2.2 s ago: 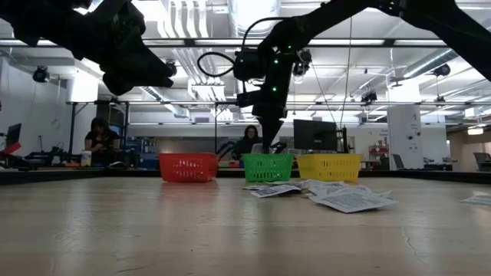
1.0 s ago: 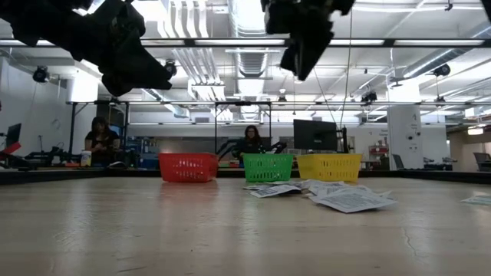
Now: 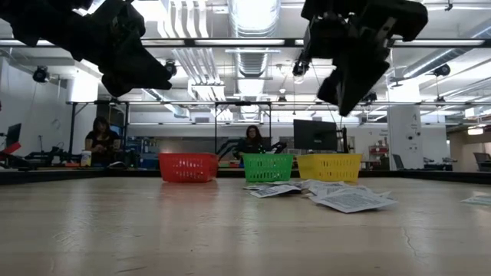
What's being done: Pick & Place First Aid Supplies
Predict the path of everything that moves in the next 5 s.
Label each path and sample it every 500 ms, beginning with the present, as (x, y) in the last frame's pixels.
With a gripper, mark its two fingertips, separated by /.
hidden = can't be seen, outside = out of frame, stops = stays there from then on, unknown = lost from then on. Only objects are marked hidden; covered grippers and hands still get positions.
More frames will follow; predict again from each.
small white first aid packet: (331, 187) (331, 187) (331, 187) (331, 188) (332, 189) (333, 189) (336, 187) (343, 185) (355, 182) (359, 188) (359, 188)
white first aid sachet: (345, 189) (345, 189) (345, 189) (345, 189) (346, 189) (352, 190) stops
white packet with dark print: (275, 190) (275, 190) (272, 189) (267, 188) (261, 187) (255, 189) (260, 190) (264, 190) stops
robot's right gripper: (344, 112)/(344, 112) (328, 120)/(319, 127) (338, 171)/(325, 175) (338, 192)/(326, 192) (336, 189)/(329, 190) (334, 188)/(331, 189) (336, 188)/(336, 188) (342, 180)/(342, 180) (351, 168)/(351, 168) (348, 143)/(348, 143) (395, 147)/(387, 152)

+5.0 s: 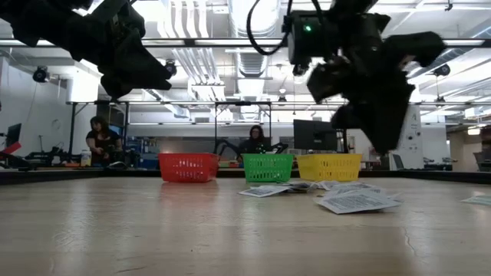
small white first aid packet: (359, 188) (359, 188) (359, 188) (361, 188) (369, 189) (381, 190) (389, 190) (403, 190) (420, 186) (418, 186) (406, 190)
robot's right gripper: (395, 147)/(387, 152) (391, 159)/(386, 167) (369, 174)/(378, 180) (370, 185)/(383, 187) (371, 190)/(382, 192) (401, 192)/(406, 191) (410, 192)/(411, 192) (421, 191)/(421, 191) (438, 177)/(438, 177) (427, 168)/(427, 168) (418, 176)/(419, 175)

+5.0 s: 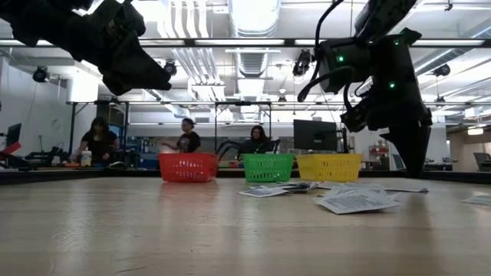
small white first aid packet: (406, 190) (406, 190) (408, 189) (412, 182) (398, 158) (352, 107) (307, 56) (273, 67) (255, 115) (263, 140) hidden
robot's left gripper: (168, 88)/(169, 81) (168, 88)/(169, 81) (168, 88)/(169, 81) (168, 88)/(169, 81) (168, 88)/(169, 81) (168, 88)/(169, 81) (168, 88)/(169, 81) (168, 88)/(169, 80) (175, 74)/(176, 67) (174, 72)/(175, 66) (171, 81)/(172, 75)
robot's right gripper: (418, 176)/(419, 175) (418, 189)/(422, 187) (427, 198)/(430, 196) (432, 194)/(432, 194) (404, 152)/(404, 152) outside outside (268, 89)/(268, 89) (261, 119)/(261, 119) (269, 143)/(269, 143) (268, 150)/(268, 151)

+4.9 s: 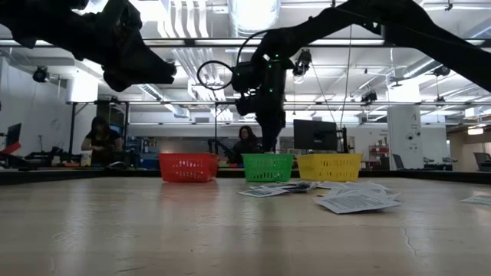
robot's right gripper: (268, 150)/(268, 150) (271, 124)/(271, 125) (308, 83)/(308, 83) (339, 90)/(339, 90) (357, 114)/(357, 115) (365, 139)/(354, 143) (352, 161)/(339, 164) (359, 183)/(345, 185) (357, 186)/(347, 187) (354, 187)/(349, 187) (351, 187)/(349, 187)

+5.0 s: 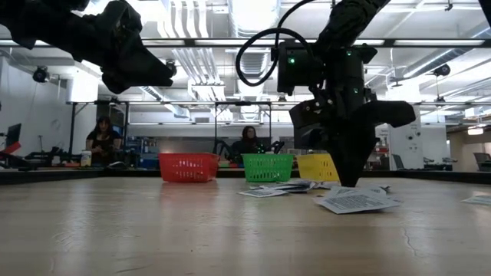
white first aid sachet: (362, 189) (358, 172) (331, 137) (276, 81) (250, 44) (251, 12) (253, 45) (261, 110) (265, 144) (268, 152) hidden
robot's right gripper: (351, 187)/(349, 187) (350, 179)/(350, 179) (323, 130)/(322, 130) (264, 75)/(264, 75) (247, 38)/(247, 38) outside (251, 58)/(251, 58) (252, 110)/(252, 110) (261, 137)/(261, 137) (263, 145)/(263, 145) (264, 146)/(265, 147)

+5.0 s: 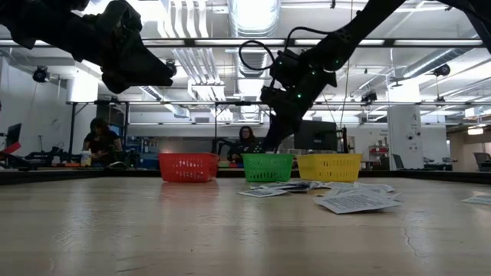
robot's right gripper: (264, 146)/(265, 147) (311, 109)/(310, 112) (356, 90)/(356, 90) (374, 132)/(374, 132) (389, 164)/(383, 168) (385, 165)/(377, 171) (374, 179)/(367, 181) (376, 183)/(369, 185) (379, 169)/(373, 171) (388, 190)/(382, 191) (384, 190)/(382, 190)

